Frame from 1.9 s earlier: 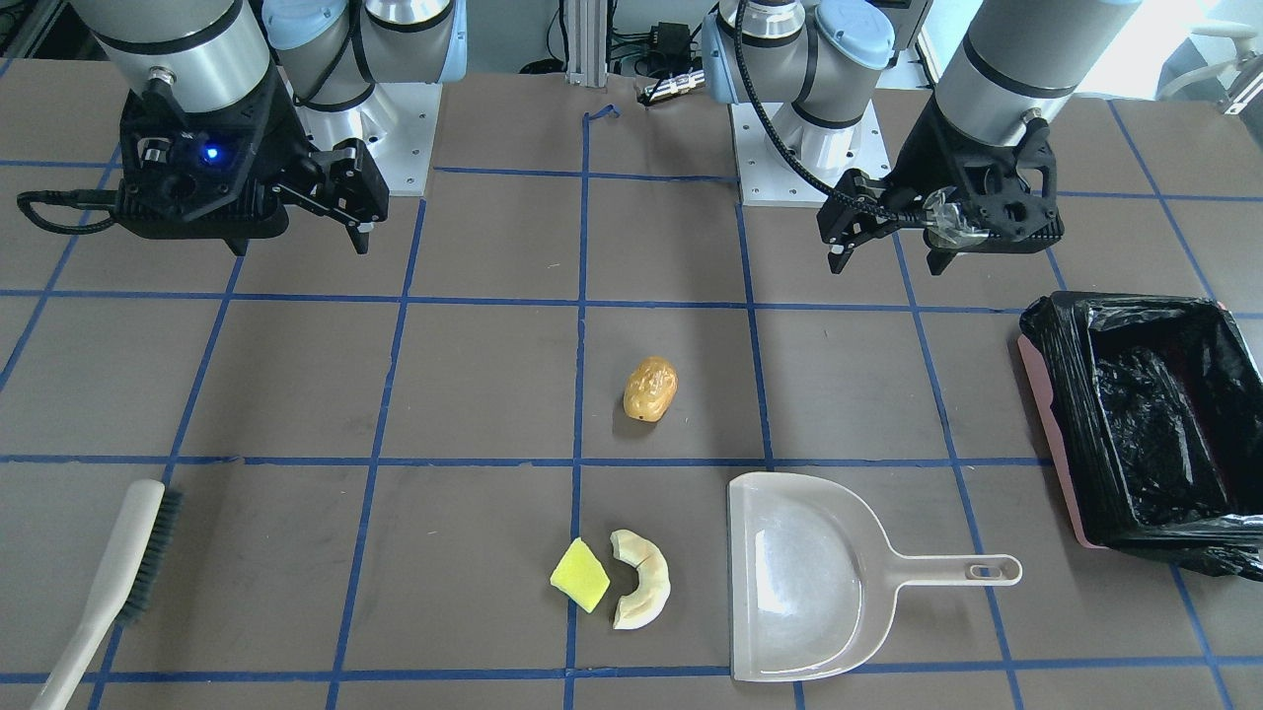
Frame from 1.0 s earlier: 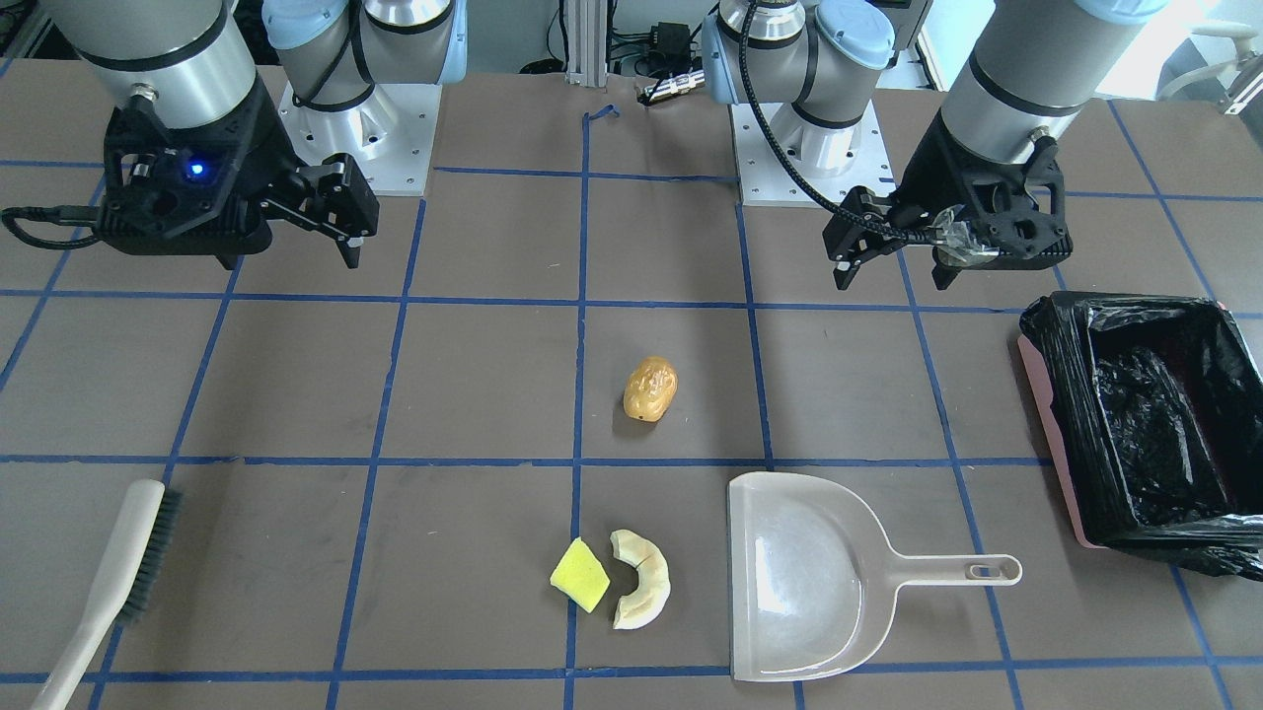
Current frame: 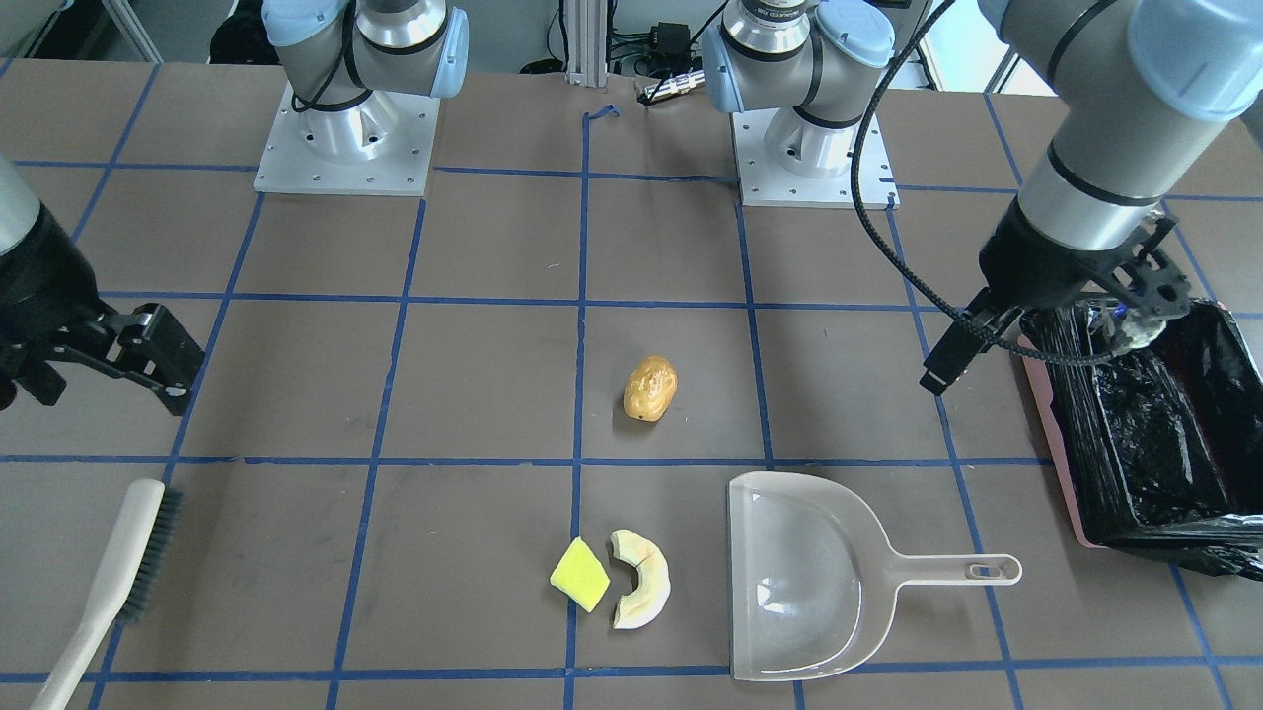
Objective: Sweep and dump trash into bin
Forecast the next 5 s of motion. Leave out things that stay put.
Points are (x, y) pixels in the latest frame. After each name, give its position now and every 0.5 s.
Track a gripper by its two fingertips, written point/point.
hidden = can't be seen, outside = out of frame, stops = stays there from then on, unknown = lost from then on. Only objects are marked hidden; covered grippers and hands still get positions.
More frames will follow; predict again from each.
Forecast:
white hand brush with dark bristles: (111, 590) (111, 590) (111, 590) (111, 590) (111, 590) (111, 590) (114, 590) (123, 589) (135, 586) (231, 595) (322, 601)
white plastic dustpan: (837, 576) (837, 576) (837, 576) (837, 576) (837, 576) (837, 576) (837, 577) (841, 577) (854, 568) (825, 569) (807, 570)
robot's left gripper: (982, 339)/(931, 388) (939, 376)/(913, 436) (948, 452)/(946, 525) (960, 502)/(968, 579) (965, 535)/(975, 612) (954, 546)/(965, 620) (950, 554)/(961, 620) (939, 577)/(942, 604) (965, 571)/(967, 599) (955, 558)/(957, 586) (902, 549)/(906, 576)
robot's right gripper: (182, 410)/(64, 400) (59, 540)/outside (34, 660)/outside (71, 708)/outside (99, 700)/(18, 689) (111, 697)/(44, 690) (98, 699)/(58, 696) (90, 698)/(64, 697) (98, 705)/(71, 703) outside/(180, 708) outside

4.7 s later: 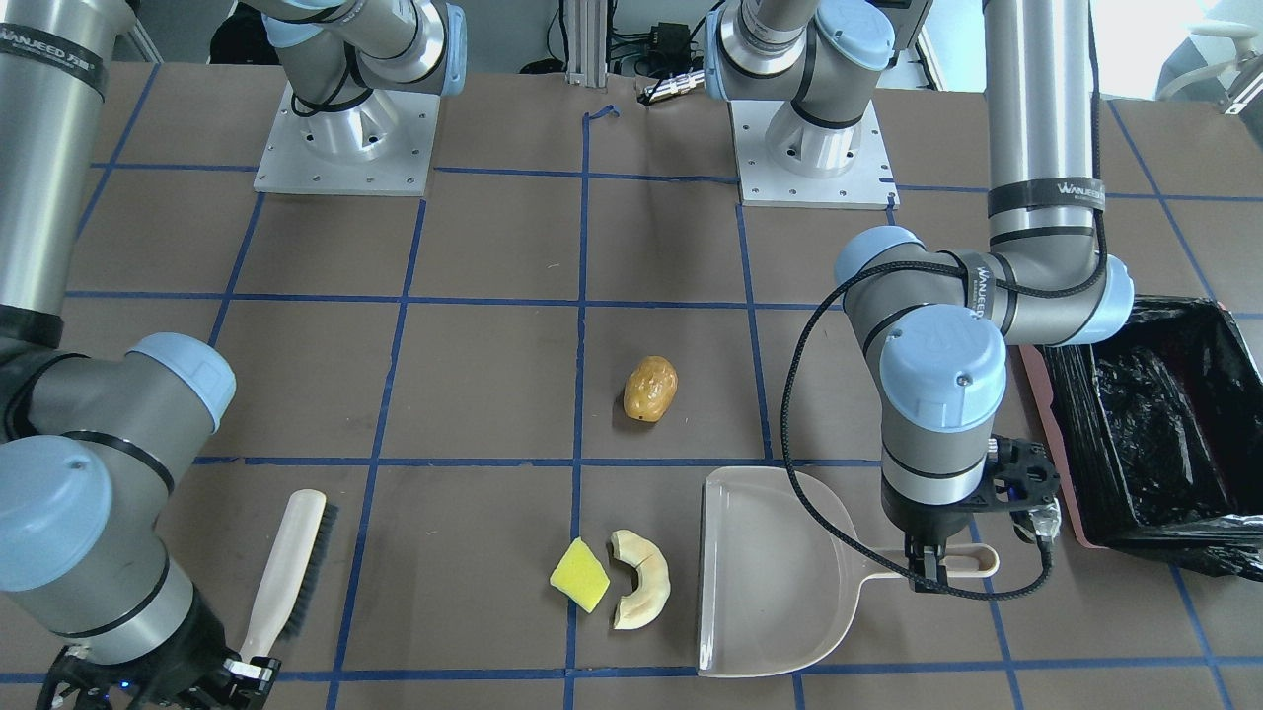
white hand brush with dark bristles: (276, 600) (359, 601) (442, 603) (499, 611) (550, 620) (604, 623) (663, 607) (683, 594) (665, 554) (611, 486) (557, 418)
white plastic dustpan: (811, 570) (804, 571) (797, 572) (797, 572) (798, 572) (799, 572) (799, 572) (799, 572) (798, 563) (794, 546) (791, 528)
yellow sponge piece: (578, 574) (578, 574) (578, 574) (596, 579) (619, 587) (654, 589) (713, 579) (740, 574) (752, 564) (749, 547) (746, 530)
pale crescent-shaped food piece: (643, 580) (643, 580) (643, 580) (652, 582) (663, 584) (689, 584) (750, 580) (783, 578) (798, 569) (794, 553) (791, 536)
robot's left gripper: (921, 553)/(924, 581) (900, 547)/(905, 575) (903, 548)/(907, 575) (905, 550)/(910, 577) (906, 550)/(912, 578) (906, 551)/(911, 578) (906, 551)/(911, 578) (905, 551)/(910, 579) (903, 550)/(908, 578) (904, 547)/(908, 575) (886, 525)/(890, 551)
robot's right gripper: outside outside (417, 706)/(393, 699) (460, 708)/(436, 700) outside outside (643, 706)/(620, 697) (686, 683)/(662, 673) (658, 659)/(633, 651) (578, 593)/(555, 583) (520, 498)/(497, 489)

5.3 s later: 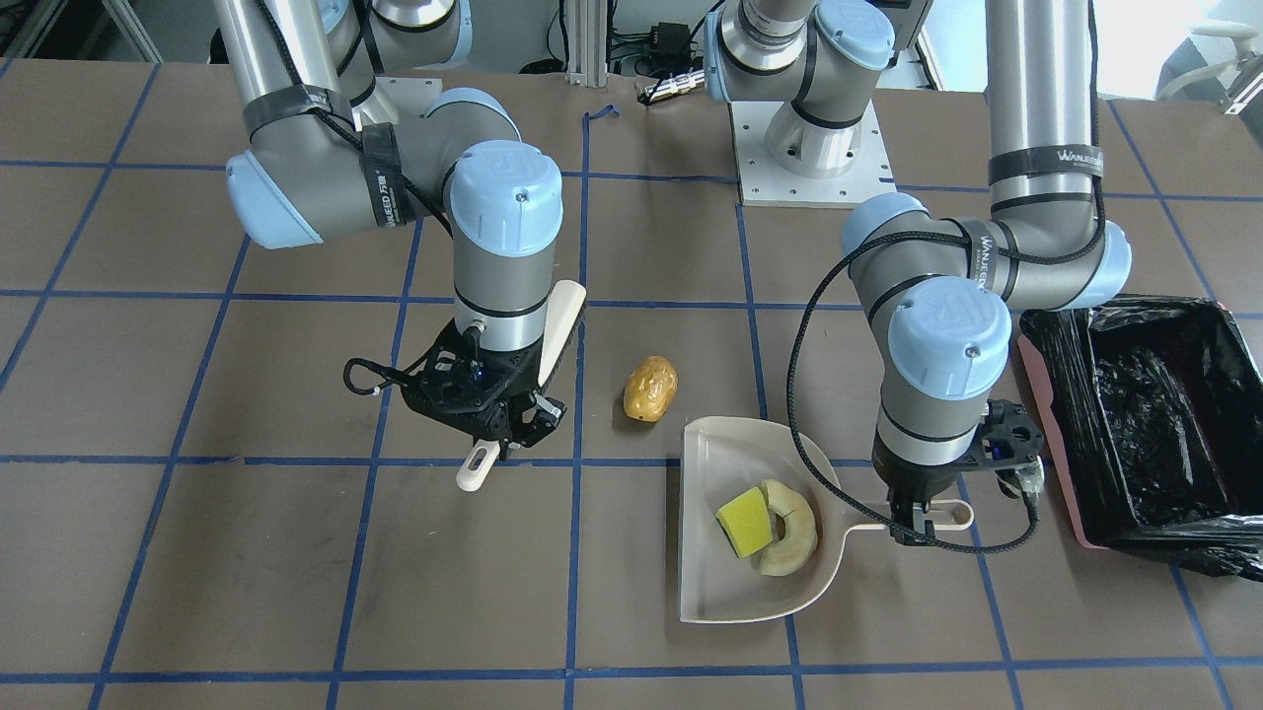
white hand brush with dark bristles: (527, 381) (527, 366) (546, 376) (567, 389) (594, 407) (630, 433) (661, 455) (671, 449) (681, 444) (604, 452) (483, 466)
white plastic dustpan: (789, 519) (807, 478) (794, 452) (776, 427) (766, 412) (768, 412) (770, 412) (771, 413) (771, 414) (781, 417) (796, 422)
golden-brown potato-shaped lump: (649, 389) (649, 389) (649, 389) (649, 389) (659, 396) (685, 414) (708, 433) (718, 449) (729, 466) (744, 476) (761, 482)
yellow sponge piece: (744, 521) (765, 482) (755, 456) (741, 433) (735, 420) (742, 426) (748, 430) (746, 430) (745, 430) (754, 433) (770, 436)
pale crescent-shaped food piece: (789, 527) (809, 488) (797, 461) (781, 436) (773, 421) (775, 425) (778, 428) (778, 430) (778, 431) (789, 435) (805, 439)
robot's left gripper: (896, 506)/(900, 532) (916, 465)/(920, 490) (887, 419)/(891, 441) (863, 390)/(869, 409) (858, 383)/(864, 402) (859, 384)/(865, 403) (859, 384)/(866, 404) (860, 385)/(866, 405) (860, 386)/(866, 405) (861, 390)/(867, 410) (847, 392)/(853, 412)
robot's right gripper: (506, 453)/(484, 444) (505, 432)/(485, 423) (527, 426)/(507, 417) (545, 449)/(525, 441) (575, 475)/(555, 468) (609, 505)/(588, 498) (650, 522)/(629, 515) (666, 515)/(644, 508) (676, 505)/(655, 498) (649, 500)/(627, 493) (541, 512)/(518, 505)

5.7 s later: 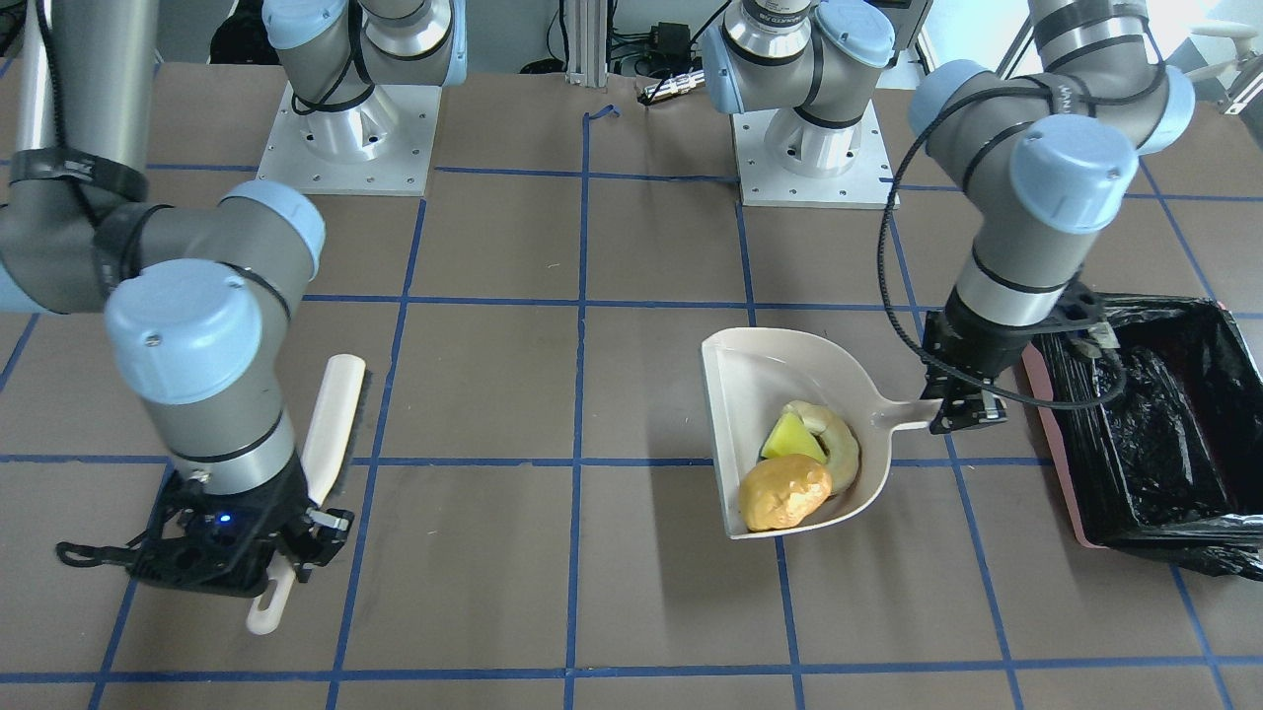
white hand brush with dark bristles: (314, 487) (235, 536) (156, 585) (132, 600) stops
white plastic dustpan: (817, 428) (968, 400) (1119, 371) (1214, 344) (1261, 337) (1261, 363) (1261, 376) (1261, 390) (1261, 404) (1252, 399) (1217, 402)
golden-brown potato-shaped lump: (785, 491) (940, 460) (1095, 429) (1175, 396) (1223, 384) (1251, 406) (1211, 396) (1171, 386) (1131, 375) stops
yellow sponge piece: (791, 442) (938, 411) (1084, 380) (1173, 353) (1230, 348) (1261, 377) (1226, 406) (1188, 436) (1151, 466) stops
pale crescent-shaped food piece: (829, 446) (978, 418) (1127, 391) (1215, 360) (1257, 341) hidden hidden hidden (1119, 420) stops
robot's left gripper: (929, 407)/(938, 431) (1095, 408)/(1110, 433) (1243, 376)/(1259, 400) outside outside outside outside outside outside outside outside
robot's right gripper: (307, 574)/(279, 571) (164, 665)/(136, 663) outside outside outside outside outside outside (126, 708)/outside (116, 666)/(22, 667) (210, 516)/(104, 518)

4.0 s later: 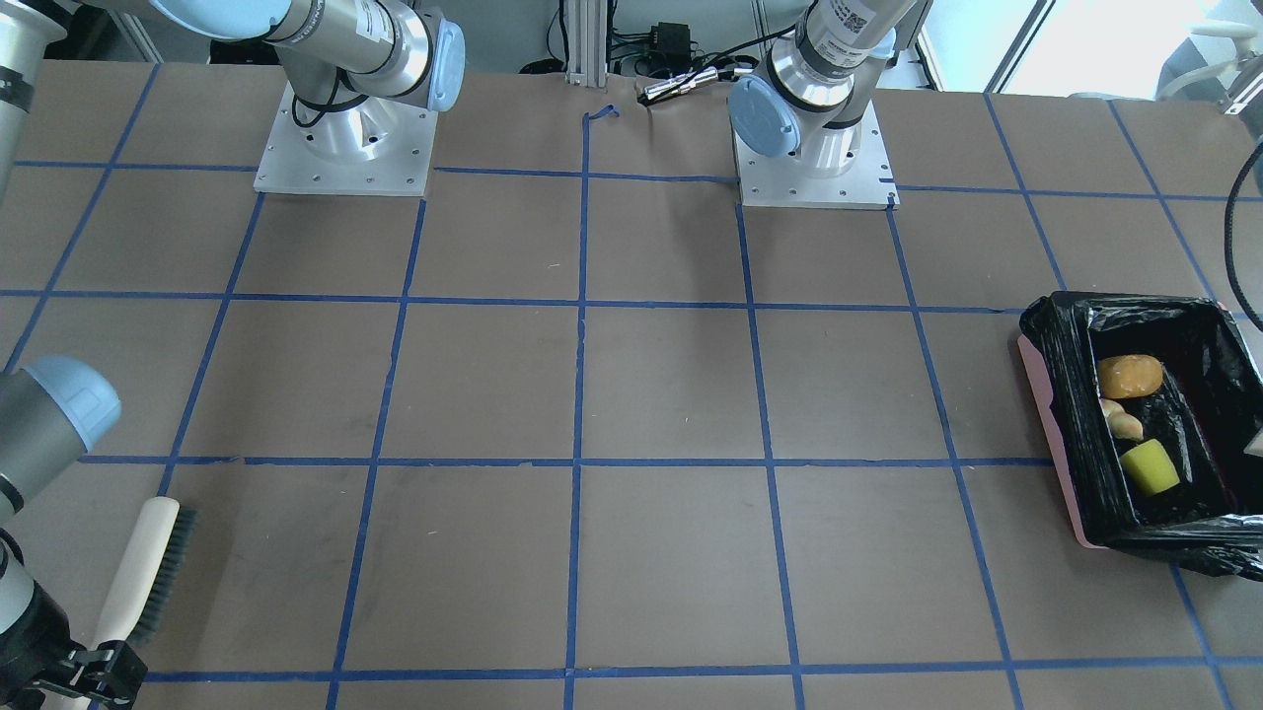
white plastic dustpan: (1261, 404) (1251, 398) (1212, 403) (1113, 435) (998, 483) (915, 527) (866, 554) (831, 565) (822, 570) stops
robot's left gripper: outside outside outside outside (1139, 487)/(1145, 516) (1031, 527)/(1036, 556) (983, 553)/(988, 581) (940, 564)/(943, 592) (935, 574)/(937, 602) stops
robot's right gripper: (126, 708)/outside (116, 662)/(21, 662) (218, 507)/(113, 509) (318, 397)/(209, 401) (322, 350)/(212, 355) (326, 345)/(219, 351) stops

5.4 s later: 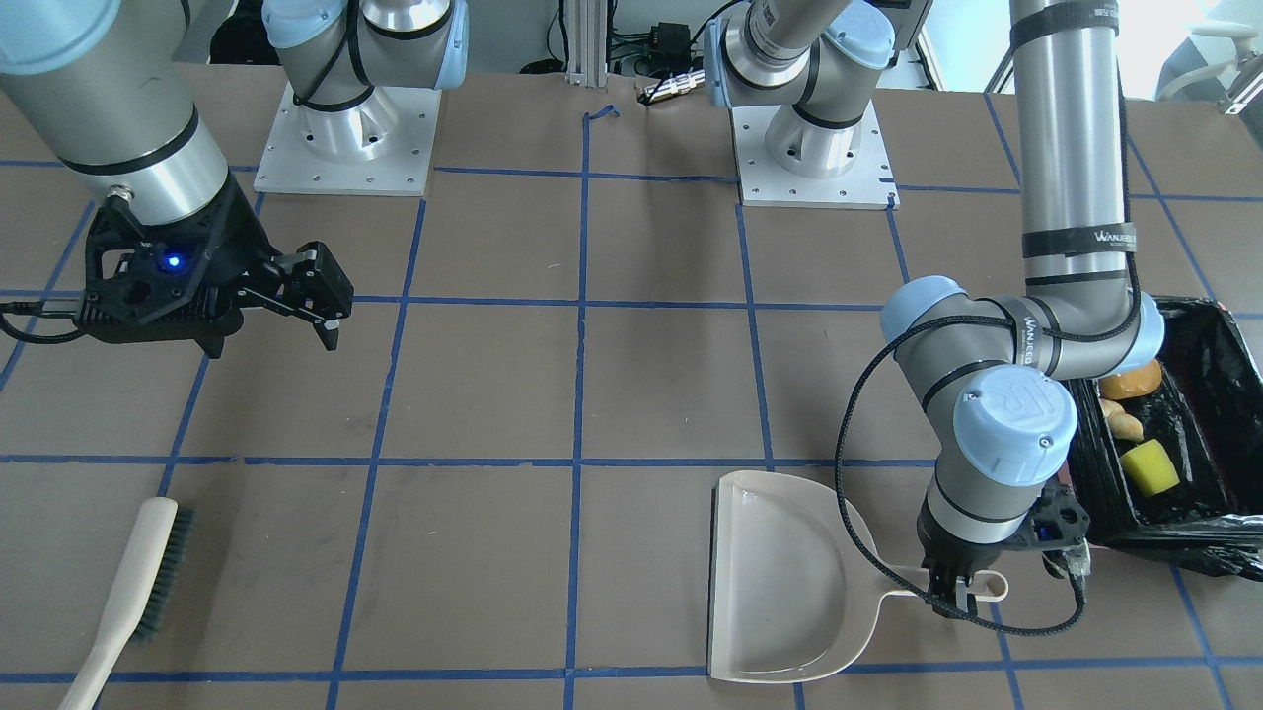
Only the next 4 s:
robot's left gripper: (931, 572)/(935, 600) (932, 570)/(936, 598) (936, 563)/(941, 597) (944, 549)/(949, 599) (941, 514)/(903, 579) (912, 460)/(829, 486) (903, 384)/(810, 394) (901, 293)/(807, 295) (898, 271)/(804, 267)

